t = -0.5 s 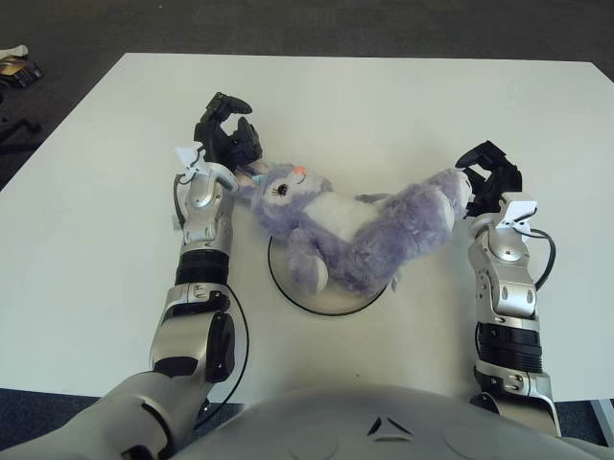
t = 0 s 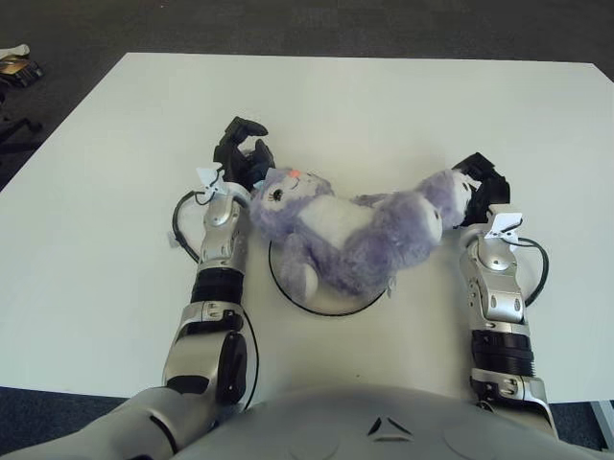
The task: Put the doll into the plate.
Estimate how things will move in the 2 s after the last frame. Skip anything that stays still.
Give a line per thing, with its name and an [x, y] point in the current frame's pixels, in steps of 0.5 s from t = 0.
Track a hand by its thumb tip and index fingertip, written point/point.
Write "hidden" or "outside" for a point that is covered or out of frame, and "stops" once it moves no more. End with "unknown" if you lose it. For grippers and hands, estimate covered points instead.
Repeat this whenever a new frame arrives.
purple plush bunny doll: [358, 231] [362, 236] [367, 242] [370, 246] [371, 247]
white plate with black rim: [331, 255] [334, 258] [339, 263] [342, 266] [343, 267]
left robot hand: [260, 141]/[267, 132] [265, 145]/[274, 137] [271, 148]/[280, 140] [276, 150]/[283, 142] [276, 150]/[285, 142]
right robot hand: [457, 177]/[453, 170] [456, 178]/[452, 172] [449, 178]/[450, 174] [444, 178]/[448, 176] [441, 179]/[446, 177]

